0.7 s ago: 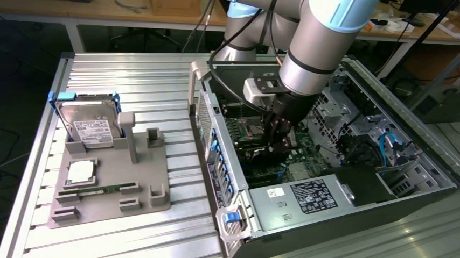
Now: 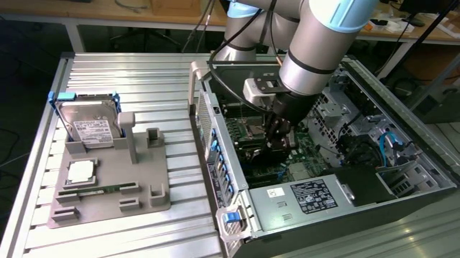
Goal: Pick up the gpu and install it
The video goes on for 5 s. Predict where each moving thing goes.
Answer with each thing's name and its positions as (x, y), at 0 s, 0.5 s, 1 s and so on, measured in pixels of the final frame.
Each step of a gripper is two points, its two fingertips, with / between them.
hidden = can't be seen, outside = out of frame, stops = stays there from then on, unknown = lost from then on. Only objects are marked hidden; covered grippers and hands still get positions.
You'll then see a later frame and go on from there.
gripper: (265, 147)/(266, 149) (266, 148)/(266, 148) (266, 148)/(266, 148) (265, 148)/(266, 148) (265, 147)/(265, 147) (246, 142)/(246, 142) (230, 139)/(230, 139) stops

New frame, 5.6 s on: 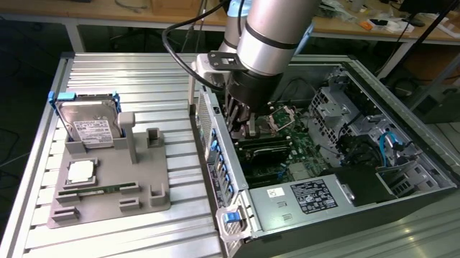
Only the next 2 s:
gripper: (227, 140)/(227, 140) (229, 136)/(229, 136) (233, 136)/(233, 136) (239, 136)/(239, 136) (247, 136)/(247, 136)

